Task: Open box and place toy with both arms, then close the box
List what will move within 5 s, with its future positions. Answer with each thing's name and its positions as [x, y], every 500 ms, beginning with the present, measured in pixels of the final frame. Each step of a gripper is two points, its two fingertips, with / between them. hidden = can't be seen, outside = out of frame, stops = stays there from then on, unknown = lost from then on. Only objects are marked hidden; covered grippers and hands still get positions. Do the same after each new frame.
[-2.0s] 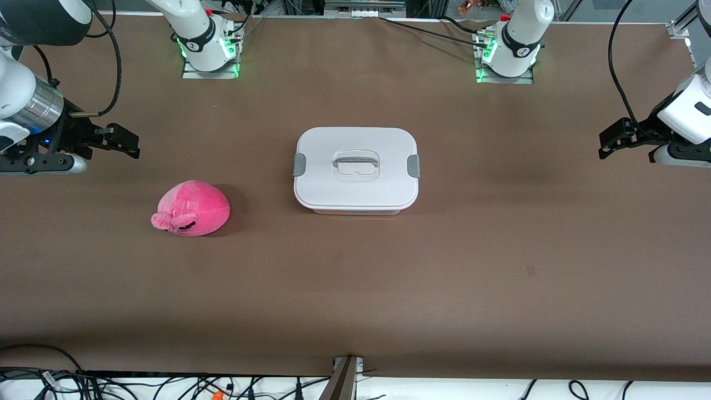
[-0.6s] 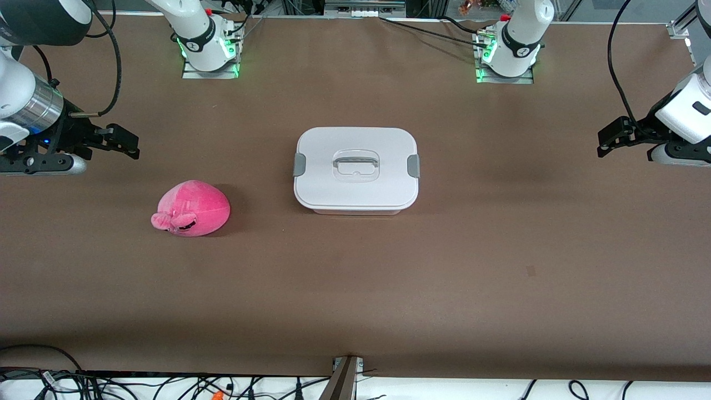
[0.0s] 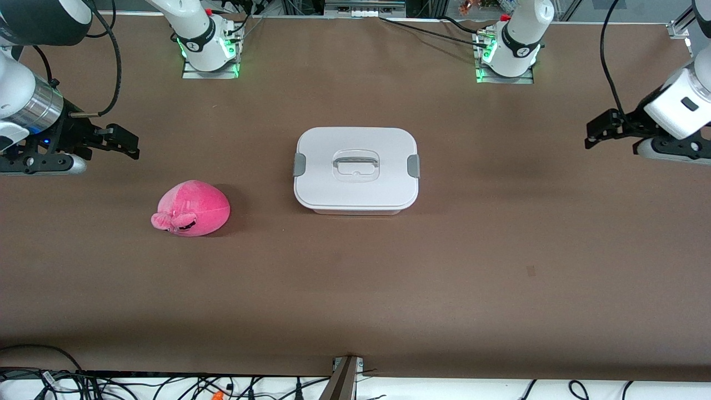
white box lid with grey clips: [357, 168] [357, 168] [357, 168] [357, 168] [357, 168] [357, 168] [357, 168] [370, 166] [433, 161] [521, 154] [594, 151]
robot's left gripper: [585, 145]/[629, 150] [514, 114]/[554, 129] [442, 97]/[473, 123] [399, 125]/[415, 158] [367, 131]/[375, 161] [364, 143]/[370, 171] [360, 160]/[362, 168] [365, 160]/[365, 163] [422, 142]/[423, 145] [523, 134]/[525, 137] [598, 151]/[600, 154]

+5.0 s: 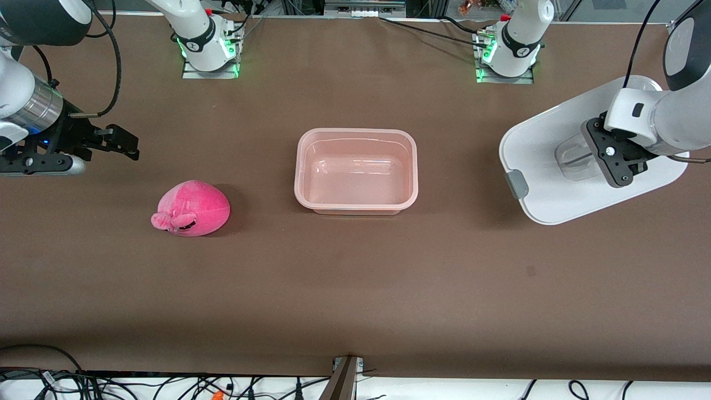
pink plush toy: [192, 209] [192, 209] [192, 209] [192, 209] [192, 209] [192, 209] [194, 210] [218, 201] [244, 191] [308, 161] [336, 159]
robot's right gripper: [92, 157]/[135, 156] [94, 161]/[138, 160] [135, 190]/[172, 189] [151, 198]/[185, 197] [161, 202]/[193, 201] [172, 206]/[193, 205] [178, 207]/[181, 207] [176, 209]/[178, 208] [230, 186]/[233, 184] [304, 145]/[305, 142] [337, 146]/[338, 144]

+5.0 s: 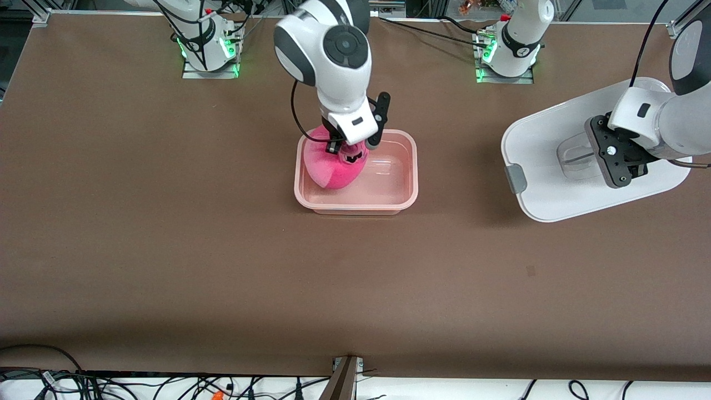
white box lid with grey clips: [595, 150] [597, 148] [597, 148] [592, 147] [544, 144] [476, 158] [408, 167] [365, 168] [356, 165] stops
pink plush toy: [336, 158] [340, 173] [352, 179] [361, 178] [368, 178] [368, 178] hidden hidden hidden hidden hidden
robot's left gripper: [599, 151]/[600, 154] [600, 150]/[601, 153] [599, 150]/[600, 153] [597, 149]/[598, 152] [543, 143]/[543, 146] [481, 157]/[482, 160] [406, 168]/[406, 171] [366, 162]/[366, 164] [359, 157]/[359, 159] [362, 161]/[361, 163] [361, 163]/[361, 165]
robot's right gripper: [336, 145]/[337, 142] [341, 161]/[342, 159] [352, 189]/[359, 171] [360, 194]/[373, 167] [251, 203]/[285, 176] [141, 169]/[186, 154] [86, 143]/[130, 135] [77, 139]/[123, 134] stops

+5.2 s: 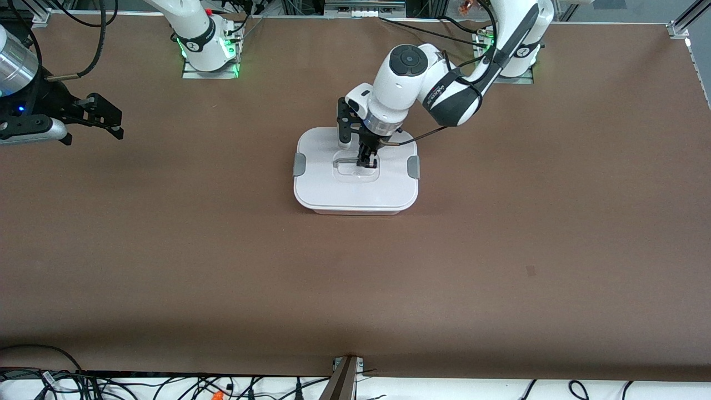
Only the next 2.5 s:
robot's left gripper: [360, 162]/[360, 166] [365, 150]/[369, 173] [452, 142]/[472, 175] [550, 160]/[587, 190] [601, 142]/[644, 157] [603, 159]/[647, 165]

